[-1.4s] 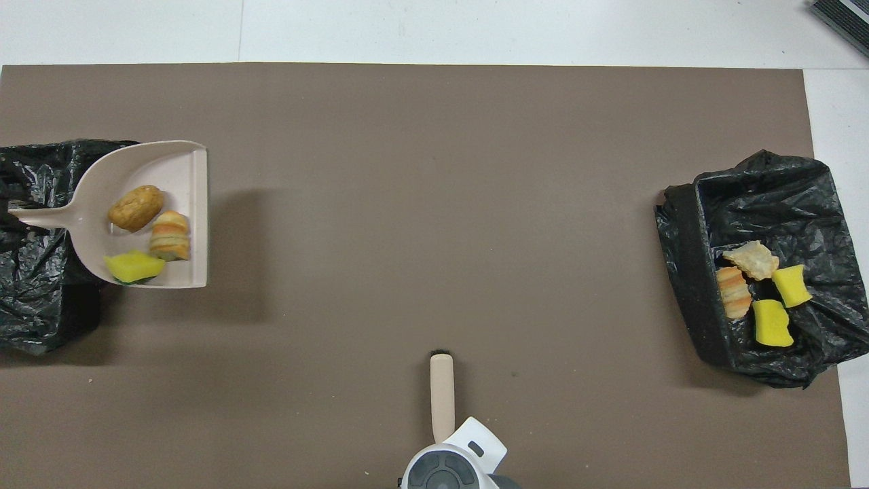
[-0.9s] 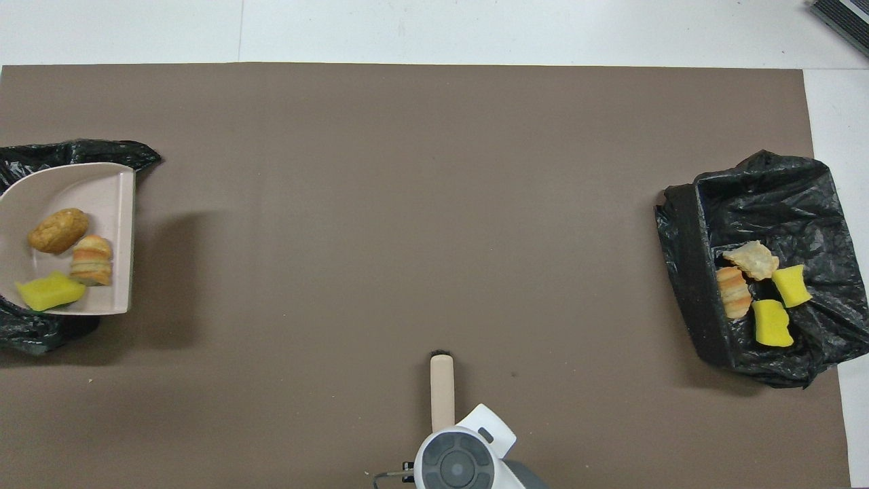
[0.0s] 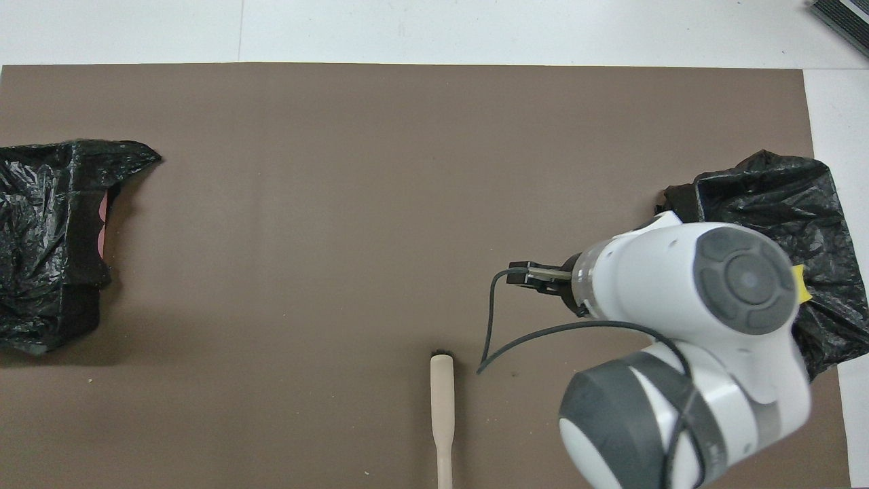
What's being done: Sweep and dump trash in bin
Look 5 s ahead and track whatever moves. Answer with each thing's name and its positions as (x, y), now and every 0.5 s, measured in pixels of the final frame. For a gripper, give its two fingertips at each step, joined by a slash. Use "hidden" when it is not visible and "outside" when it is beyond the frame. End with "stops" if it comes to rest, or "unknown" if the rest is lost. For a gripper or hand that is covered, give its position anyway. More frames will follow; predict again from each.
beige dustpan: hidden hidden hidden (31, 191) (110, 178) (211, 186) (311, 199) (402, 219) (430, 229) stops
robot's left gripper: outside outside outside outside (49, 237)/(33, 220) (206, 259)/(187, 248) (336, 281)/(316, 276) (412, 281)/(394, 279) (434, 285)/(396, 280) (376, 237)/(324, 239) (273, 193)/(219, 189)
robot's right gripper: (617, 272)/(552, 263) (709, 249)/(630, 239) (726, 244)/(648, 231) (750, 243)/(670, 228) (783, 236)/(702, 228) (781, 235)/(701, 227) (789, 236)/(708, 226) (791, 241)/(711, 238) (783, 243)/(705, 240) stops

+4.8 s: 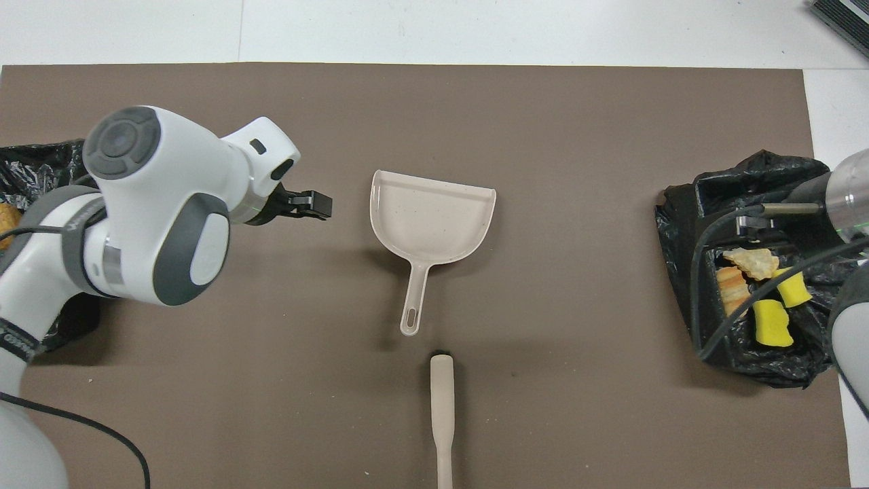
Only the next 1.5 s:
robot's left gripper: (318, 209)/(265, 208) (197, 186)/(136, 183) (93, 209)/(26, 215) (59, 237)/outside

